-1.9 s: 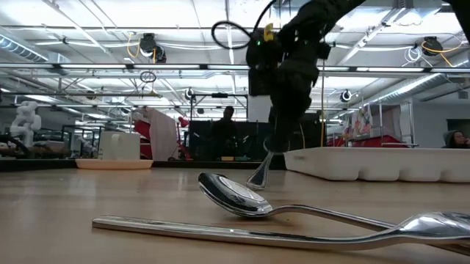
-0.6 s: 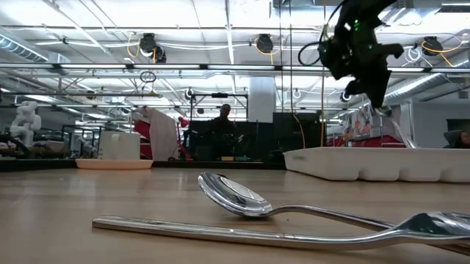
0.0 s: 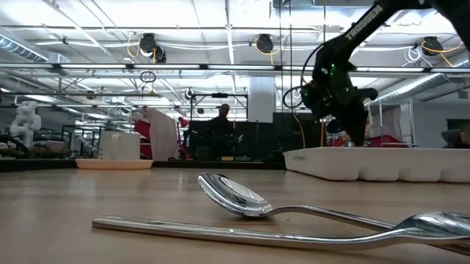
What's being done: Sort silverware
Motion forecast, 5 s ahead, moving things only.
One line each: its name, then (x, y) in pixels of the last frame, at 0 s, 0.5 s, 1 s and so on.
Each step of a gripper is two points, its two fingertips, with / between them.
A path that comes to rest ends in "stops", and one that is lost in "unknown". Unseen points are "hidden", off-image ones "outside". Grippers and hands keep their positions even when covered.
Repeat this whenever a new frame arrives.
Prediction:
silver fork: (305, 235) (305, 235) (305, 235) (305, 235) (305, 235) (305, 235) (305, 240) (308, 235) (319, 230) (332, 227) (345, 223)
silver spoon: (312, 211) (312, 211) (312, 211) (312, 211) (312, 211) (312, 211) (302, 215) (300, 212) (307, 210) (315, 208) (324, 206)
robot's right gripper: (359, 145)/(359, 145) (353, 151)/(350, 154) (344, 84)/(340, 90) outside/(330, 22) (338, 31)/(309, 66) (381, 38)/(319, 93) (457, 226)/(352, 223) outside/(381, 263) (404, 250)/(401, 249) (414, 231)/(410, 229) (441, 229)/(400, 217)

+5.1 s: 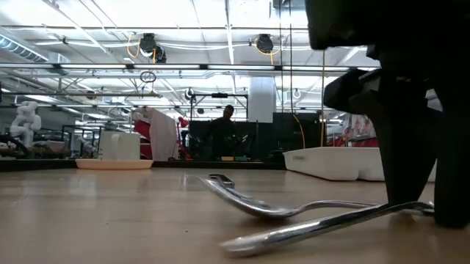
silver fork: (348, 222) (419, 216) (422, 216) (424, 216) (424, 216) (424, 216) (424, 216) (424, 215) (421, 218) (384, 169) (383, 114)
silver spoon: (326, 205) (341, 201) (343, 201) (344, 201) (344, 201) (344, 201) (344, 201) (344, 201) (340, 201) (353, 195) (351, 181)
robot's right gripper: (439, 219)/(402, 208) (458, 206)/(421, 194) outside/(455, 174) outside/(468, 107) (466, 154)/outside (426, 162)/(435, 174) (431, 168)/(440, 182) (435, 190)/(441, 201) (450, 198)/(450, 199) (381, 109)/(381, 109) (384, 72)/(384, 72)

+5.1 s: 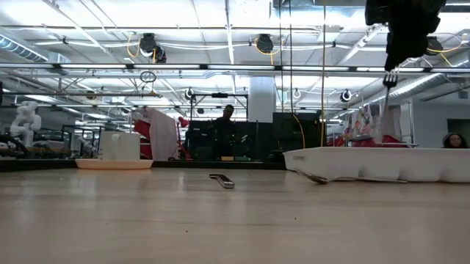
silver fork: (386, 105) (372, 113) (346, 133) (346, 144) hidden hidden hidden hidden hidden hidden hidden
robot's left gripper: outside outside outside outside outside outside outside (194, 11)/(196, 9) (206, 33)/(208, 32) stops
robot's right gripper: (387, 71)/(387, 71) (361, 81)/(361, 81) (334, 113)/(334, 113) (338, 138)/(338, 138) (337, 146)/(335, 149) (346, 79)/(341, 87) outside outside outside outside outside

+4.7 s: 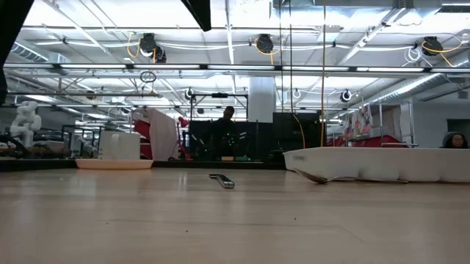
silver spoon: hidden hidden (413, 73) (375, 80) hidden (421, 2) hidden hidden hidden hidden hidden
robot's left gripper: (206, 32)/(208, 31) (206, 32)/(207, 31) (223, 25)/(226, 20) outside outside outside outside outside outside outside outside
robot's right gripper: outside outside (430, 89)/(430, 89) (386, 83)/(386, 83) outside outside outside outside outside outside outside

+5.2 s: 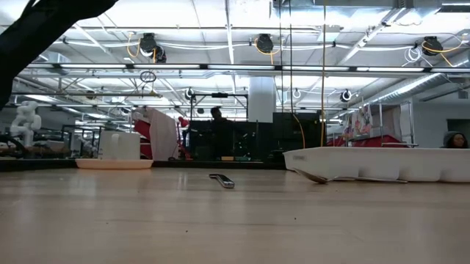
silver spoon: hidden hidden hidden hidden hidden hidden hidden hidden (404, 32) (425, 66) (416, 74)
robot's right gripper: outside outside outside outside outside outside outside outside (389, 18)/(389, 18) (406, 69)/(406, 69) (398, 68)/(398, 68)

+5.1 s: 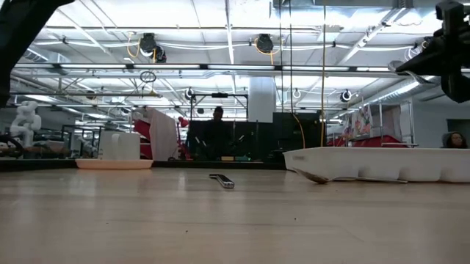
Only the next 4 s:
silver spoon: (413, 74) (408, 55) (394, 49) (387, 91) (385, 127) (376, 143) hidden hidden hidden
robot's left gripper: outside outside outside outside outside outside outside outside (217, 24)/(204, 7)
robot's right gripper: (398, 70)/(398, 70) (391, 28)/(391, 28) (381, 42)/(381, 42) (369, 83)/(369, 83) (367, 114)/(367, 114) (363, 140)/(363, 140) (356, 149)/(359, 152) (338, 64)/(341, 71) (360, 40)/(362, 47)

